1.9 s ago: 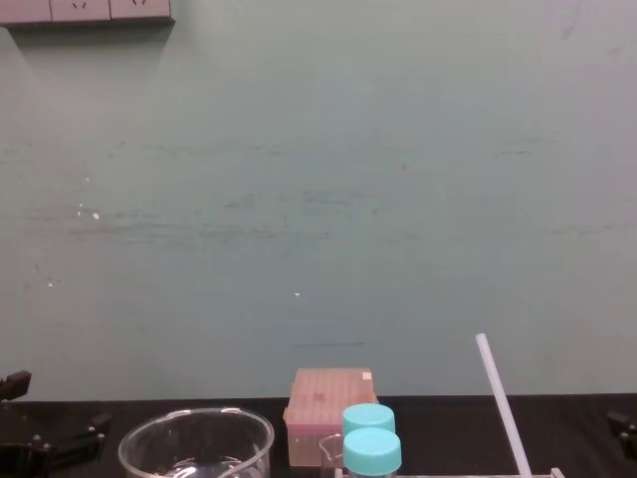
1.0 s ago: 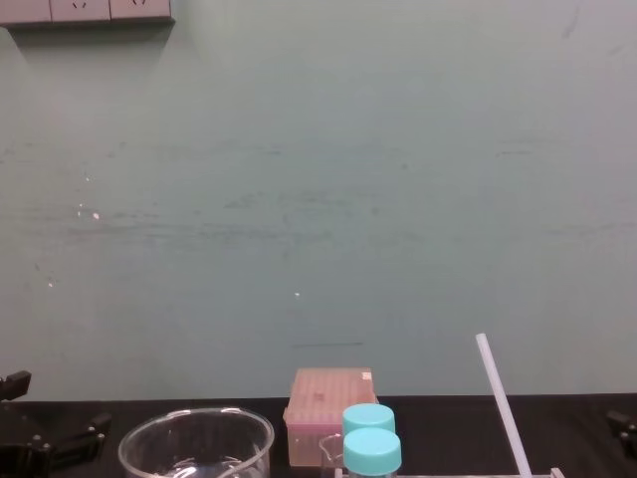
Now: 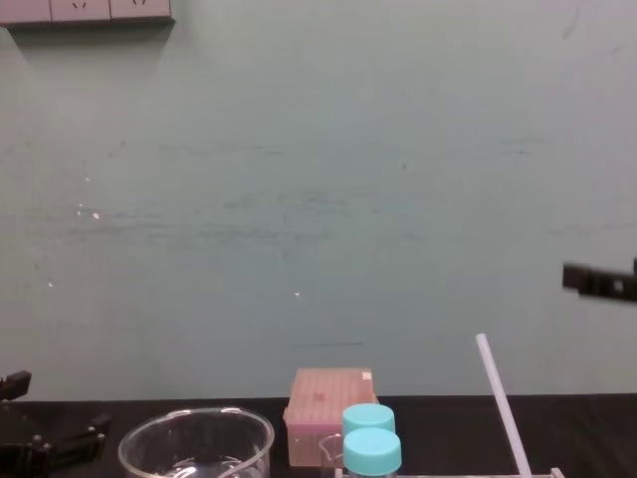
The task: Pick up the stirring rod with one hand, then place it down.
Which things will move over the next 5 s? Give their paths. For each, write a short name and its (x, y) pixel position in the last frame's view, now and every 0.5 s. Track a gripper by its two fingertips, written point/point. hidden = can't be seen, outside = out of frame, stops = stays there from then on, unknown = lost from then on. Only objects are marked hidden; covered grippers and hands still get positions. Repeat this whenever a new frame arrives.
white stirring rod: (521, 463) (521, 463) (521, 463) (521, 463) (521, 463) (521, 463) (521, 463) (520, 463) (520, 452) (524, 391) (518, 290)
right gripper: (565, 276)/(635, 293) (539, 276)/(589, 304) (525, 347)/(567, 366) (474, 388)/(516, 400) (459, 395)/(507, 403) (452, 398)/(502, 404) (459, 399)/(498, 403) (471, 400)/(487, 400) (478, 388)/(483, 387) (483, 317)/(489, 317) (487, 208)/(492, 210)

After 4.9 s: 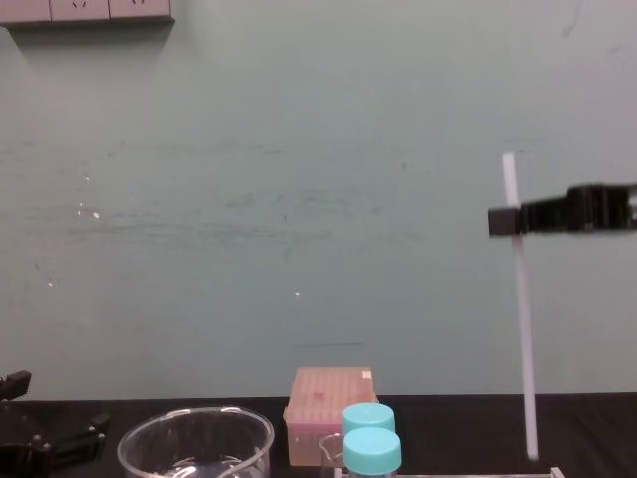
white stirring rod: (524, 306) (496, 225) (485, 222) (475, 218) (475, 218) (475, 218) (475, 218) (475, 218) (475, 218) (475, 218) (488, 209)
right gripper: (491, 222)/(496, 224) (475, 151)/(479, 153) (464, 150)/(468, 152) (454, 148)/(458, 150) (454, 148)/(458, 150) (454, 148)/(458, 150) (454, 148)/(458, 150) (454, 148)/(458, 150) (454, 148)/(458, 150) (454, 148)/(458, 150) (467, 135)/(471, 138)

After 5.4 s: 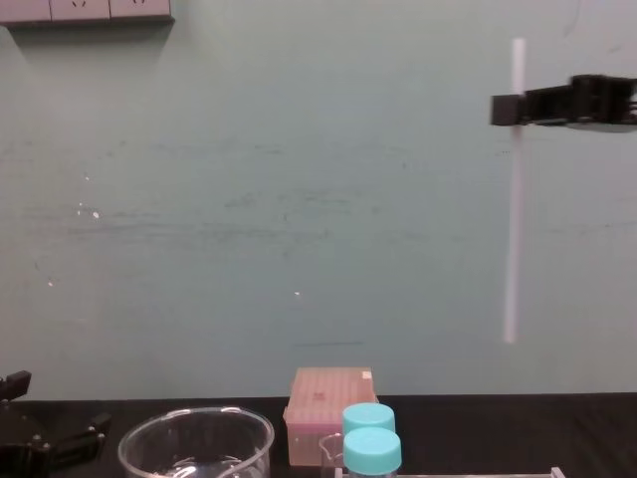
white stirring rod: (516, 191) (594, 279) (570, 307) (550, 349) (541, 386) (539, 421) (535, 444) (530, 448) (524, 451) (519, 454) (518, 455)
right gripper: (494, 110)/(499, 113) (566, 185)/(571, 186) (544, 218)/(549, 217) (522, 266)/(527, 263) (511, 307)/(516, 302) (508, 346)/(513, 340) (503, 372)/(509, 366) (497, 377)/(507, 367) (490, 379)/(510, 360) (483, 382)/(515, 352) (490, 358)/(532, 336)

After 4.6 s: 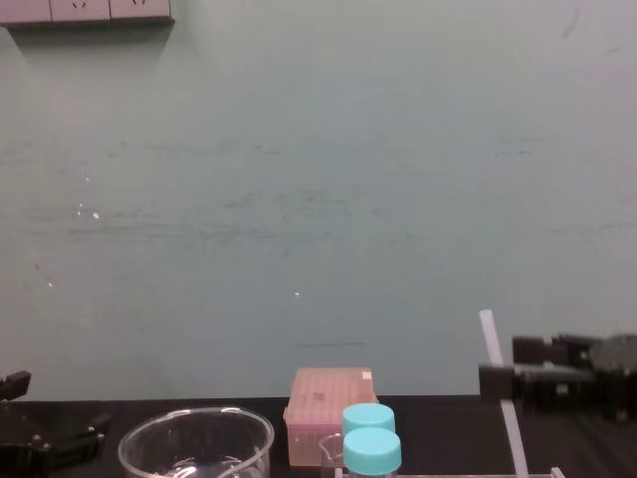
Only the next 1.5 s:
right gripper: (482, 382)/(516, 351) (493, 352)/(536, 332) (504, 321)/(556, 313) (515, 290)/(576, 295)

